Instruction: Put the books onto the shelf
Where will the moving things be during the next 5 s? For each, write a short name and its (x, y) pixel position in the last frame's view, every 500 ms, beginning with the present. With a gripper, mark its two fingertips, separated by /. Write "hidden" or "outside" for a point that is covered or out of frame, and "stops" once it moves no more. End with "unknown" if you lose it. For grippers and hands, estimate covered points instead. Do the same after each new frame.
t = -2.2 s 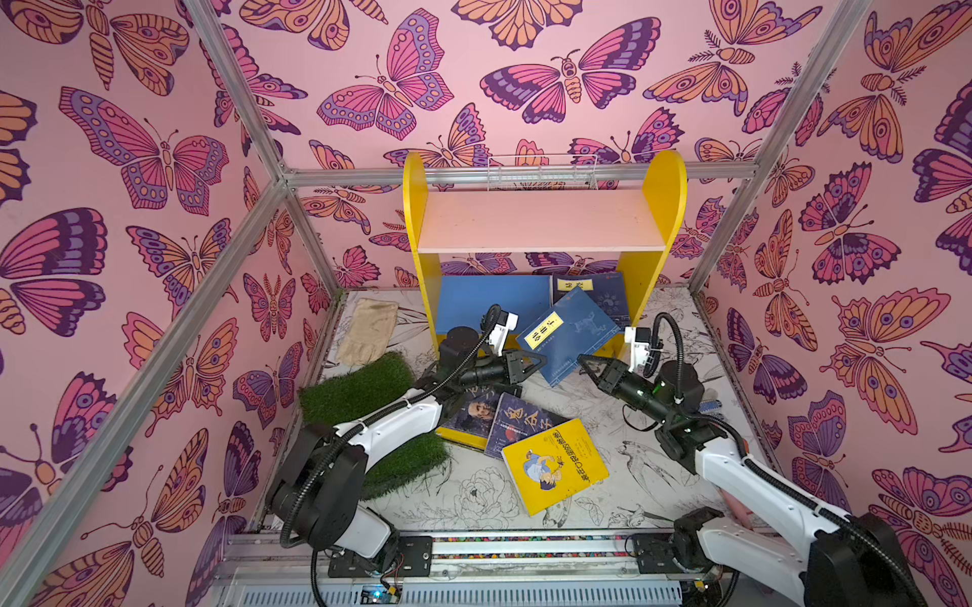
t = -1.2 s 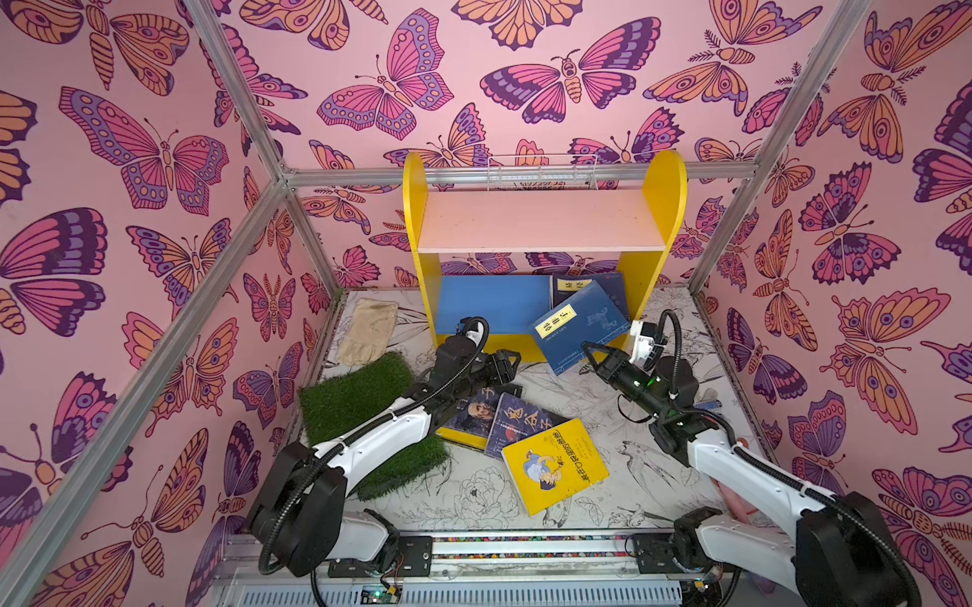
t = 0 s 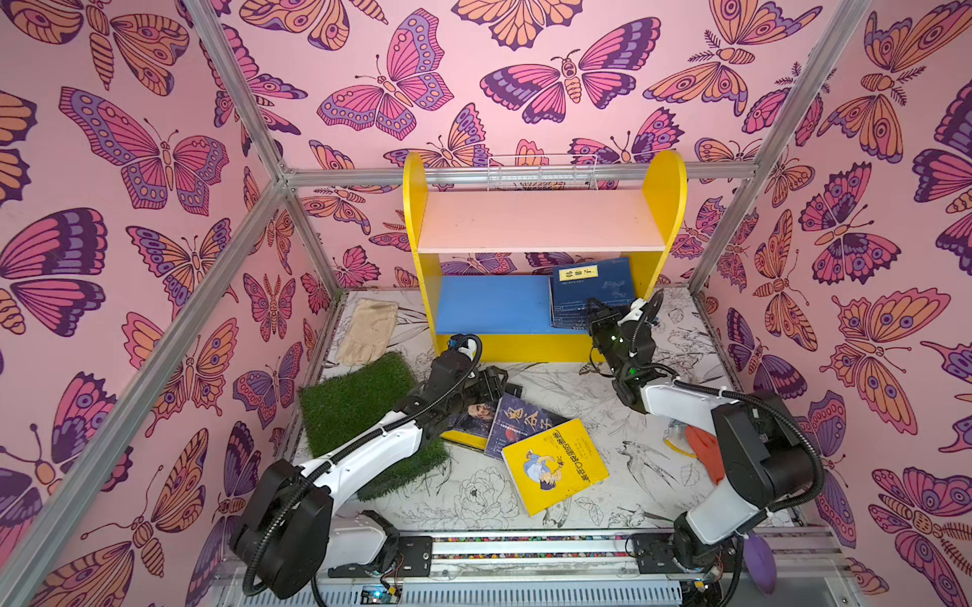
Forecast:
robot's right gripper: (590, 298)/(590, 300) (597, 296)/(597, 310) (587, 293)/(587, 310) (588, 297)/(590, 316) (592, 301)/(597, 319) (600, 317)/(606, 327) (598, 332)/(598, 332) (597, 315)/(597, 315) (604, 316)/(604, 316) (610, 315)/(610, 316) (604, 324)/(609, 327)

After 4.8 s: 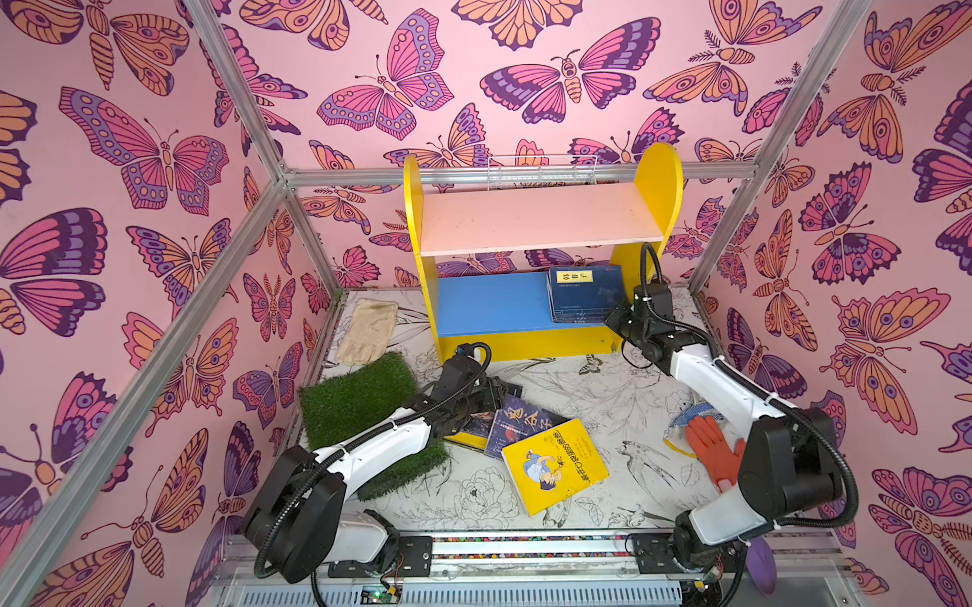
yellow cartoon book: (554, 466) (554, 466) (554, 466) (551, 463) (534, 450) (533, 445) (535, 442) (531, 434) (536, 432) (548, 375) (546, 341)
dark purple portrait book: (533, 436) (533, 436) (533, 436) (531, 433) (519, 422) stops
dark purple portrait book: (475, 404) (475, 404) (475, 404) (473, 403) (460, 397) stops
robot's left gripper: (485, 391)/(507, 387) (498, 402)/(524, 408) (519, 422)/(544, 439) (517, 429)/(540, 446) (506, 408)/(531, 418) (513, 404)/(517, 405) (516, 403)/(517, 403) (520, 401)/(521, 401) (505, 399)/(512, 400) (486, 377)/(512, 375) (501, 378)/(523, 377)
robot's right gripper: (611, 311)/(613, 313) (580, 393)/(595, 395) (584, 487)/(610, 491) (572, 480)/(594, 484) (541, 430)/(561, 432) (549, 418)/(567, 422) (550, 415)/(564, 421) (553, 403)/(557, 404) (558, 408)/(559, 408) (582, 351)/(583, 352) (582, 328)/(583, 329)

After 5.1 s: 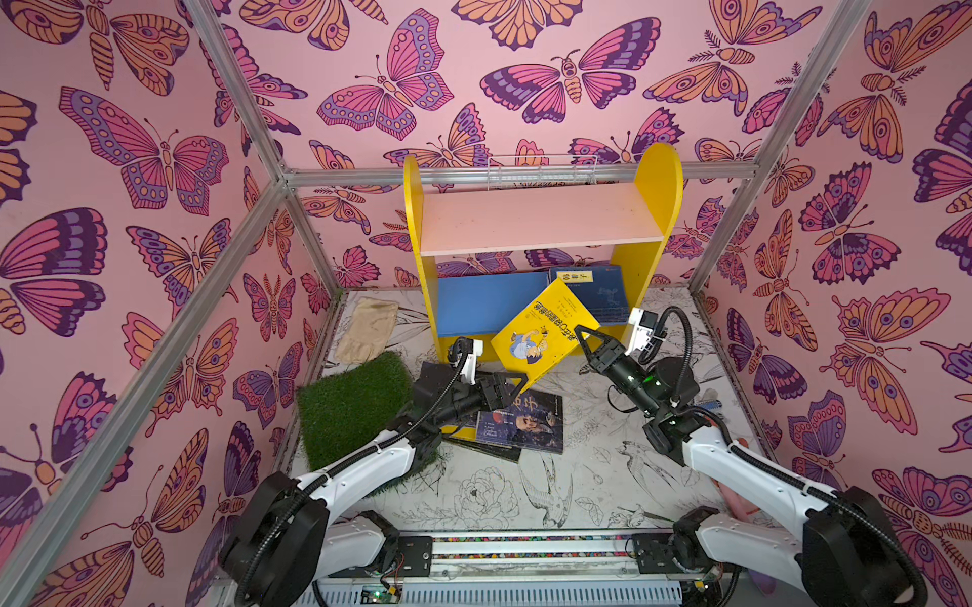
yellow cartoon book: (545, 332) (540, 325) (525, 326) (535, 343) (536, 344) (533, 349) (531, 348) (521, 345) (503, 324) (483, 299) (477, 299)
robot's left gripper: (505, 379)/(526, 377) (513, 364)/(514, 364) (493, 365)/(495, 365) (496, 377)/(497, 378) (494, 378)/(496, 379) (493, 380)/(495, 381) (493, 380)/(495, 381) (435, 358)/(460, 354) (392, 405)/(418, 387) (390, 412)/(415, 393) (391, 413)/(416, 395)
robot's right gripper: (577, 327)/(578, 328) (575, 323)/(576, 323) (599, 343)/(607, 349) (595, 346)/(599, 348) (600, 344)/(607, 345) (587, 350)/(593, 350) (582, 360)/(583, 360) (568, 358)/(569, 359) (542, 312)/(543, 313) (514, 304)/(516, 305) (508, 302)/(510, 303)

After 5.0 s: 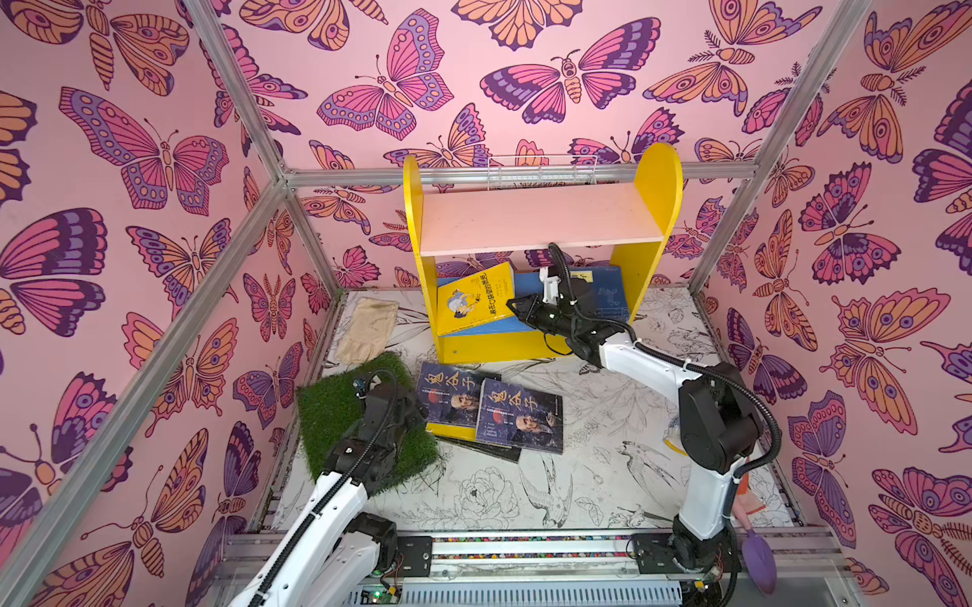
dark purple portrait book: (521, 417) (521, 417) (521, 417) (521, 417) (521, 417) (518, 405) (514, 378) (510, 366) (515, 364) (495, 309) (487, 299)
robot's left gripper: (391, 413)/(416, 395) (394, 415)/(419, 397) (405, 414)/(432, 397) (444, 408)/(473, 401) (468, 420)/(495, 420) (482, 423)/(494, 423) (477, 394)/(481, 393) (480, 385)/(482, 385) (434, 383)/(456, 373) (404, 410)/(428, 393) (403, 412)/(427, 395)
robot's right gripper: (508, 302)/(510, 303) (504, 306)/(521, 315) (501, 323)/(524, 328) (528, 350)/(553, 350) (554, 425)/(577, 426) (536, 418)/(554, 423) (546, 383)/(560, 389) (547, 370)/(550, 374) (550, 364)/(551, 366) (529, 307)/(531, 308) (505, 303)/(507, 305)

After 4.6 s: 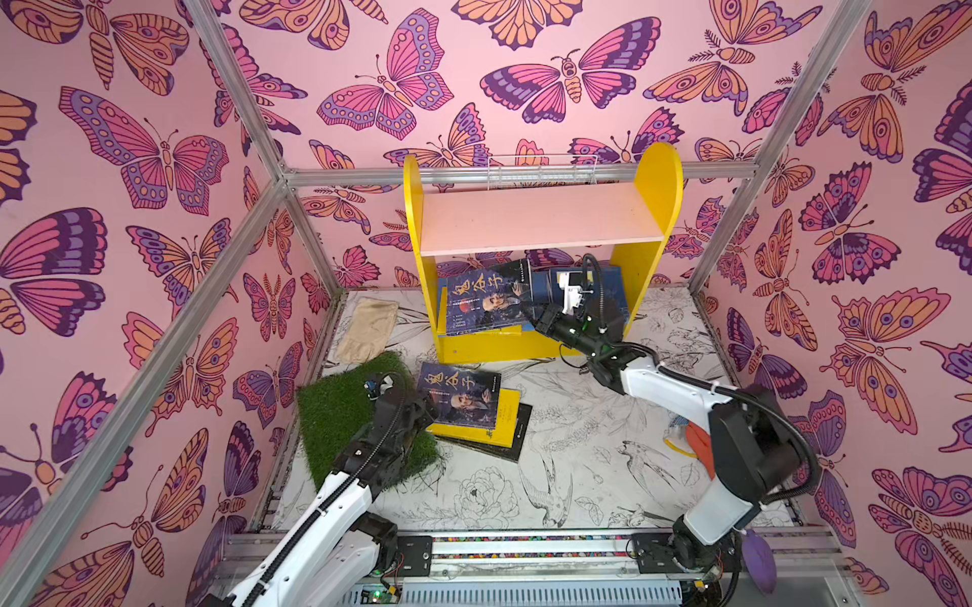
robot's left gripper: (404, 411)/(428, 394) (403, 412)/(427, 395) (406, 414)/(430, 397) (408, 415)/(432, 398) (410, 416)/(434, 399) (411, 416)/(435, 399) (411, 416)/(435, 400) (411, 417)/(435, 401) (404, 408)/(428, 392) (417, 412)/(437, 400) (427, 411)/(445, 401)
robot's right gripper: (520, 305)/(522, 306) (506, 305)/(508, 307) (497, 308)/(513, 312) (496, 325)/(524, 323) (498, 333)/(525, 325) (500, 340)/(525, 332) (501, 339)/(521, 330) (505, 333)/(520, 327) (516, 346)/(537, 338) (500, 424)/(516, 417) (494, 413)/(509, 410)

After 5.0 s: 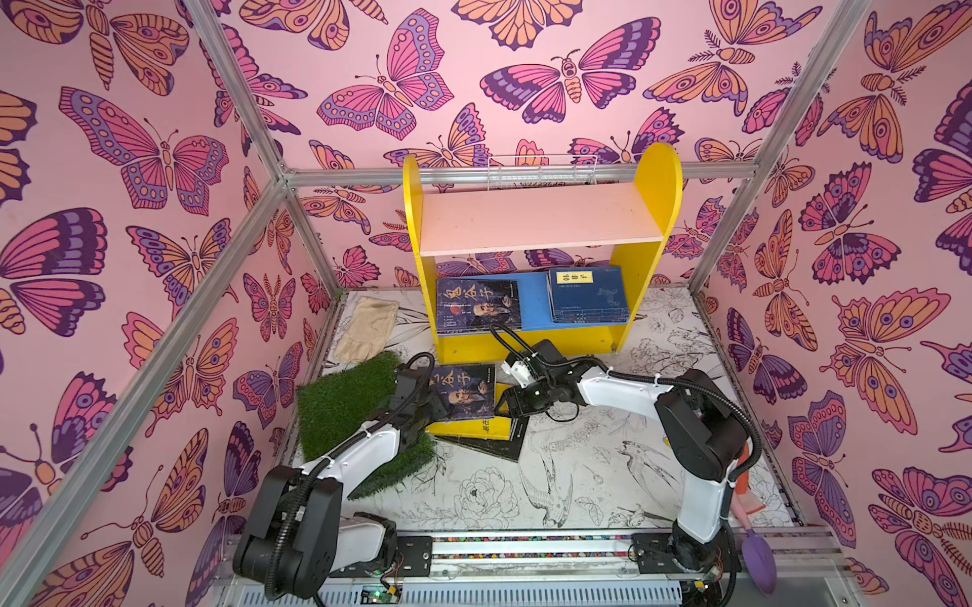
dark purple portrait book: (454, 392) (456, 392) (457, 390) (461, 383) (483, 364) (485, 318) (482, 300) stops
robot's left gripper: (427, 411)/(445, 401) (431, 409)/(448, 400) (433, 408)/(449, 399) (435, 407)/(454, 396) (399, 403)/(421, 383) (402, 422)/(424, 401) (402, 424)/(424, 403) (404, 424)/(425, 404) (406, 427)/(427, 407) (408, 428)/(429, 408) (412, 435)/(435, 416)
robot's right gripper: (494, 413)/(509, 410) (494, 404)/(509, 401) (484, 409)/(497, 408) (490, 397)/(492, 397) (521, 383)/(522, 384) (522, 329)/(524, 329) (513, 311)/(515, 312) (512, 312)/(519, 317) (517, 312)/(530, 317) (516, 315)/(523, 317) (519, 315)/(536, 316)

